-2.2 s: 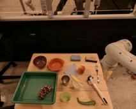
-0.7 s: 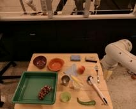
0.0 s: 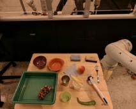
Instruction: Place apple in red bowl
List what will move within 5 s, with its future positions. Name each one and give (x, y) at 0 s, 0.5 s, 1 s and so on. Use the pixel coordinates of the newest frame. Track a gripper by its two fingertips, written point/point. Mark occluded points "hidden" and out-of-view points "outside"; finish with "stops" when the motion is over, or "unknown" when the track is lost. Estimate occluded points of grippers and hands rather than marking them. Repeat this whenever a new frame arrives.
robot's right gripper: (104, 79)/(101, 63) (104, 79)/(101, 63) (104, 79)/(101, 63) (104, 79)/(101, 63) (104, 78)/(100, 63) (101, 77)/(98, 62) (99, 76)/(97, 62) (95, 76)/(93, 62) (93, 74)/(91, 62) stops

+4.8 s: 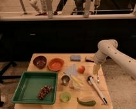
robot's right gripper: (93, 74)/(91, 61) (93, 74)/(92, 63) (91, 75)/(90, 64) (88, 76)/(88, 64) (85, 76)/(85, 65) (83, 76)/(83, 65) (82, 75)/(83, 65) (80, 75)/(82, 65) (79, 75)/(80, 66) (79, 72)/(79, 69) (79, 69)/(79, 69)

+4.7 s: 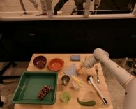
red apple: (81, 69) (81, 68) (80, 66) (79, 64) (75, 62) (74, 62) (73, 62) (71, 62) (67, 63) (64, 63) (61, 62)
robot's right gripper: (79, 70)/(79, 69) (80, 69)/(80, 68) (80, 66)/(80, 66) (78, 64)/(78, 63) (74, 62)/(74, 61) (73, 62)/(73, 61) (73, 62)/(73, 61) (69, 62)/(69, 62) (66, 63)/(66, 62) (62, 63)/(62, 63) (59, 63)/(59, 62)

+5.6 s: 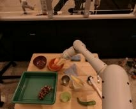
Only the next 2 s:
robot's right gripper: (57, 62)/(57, 61) (56, 60)/(56, 60) (55, 62)/(55, 59) (55, 64)/(55, 56) (56, 65)/(56, 55)

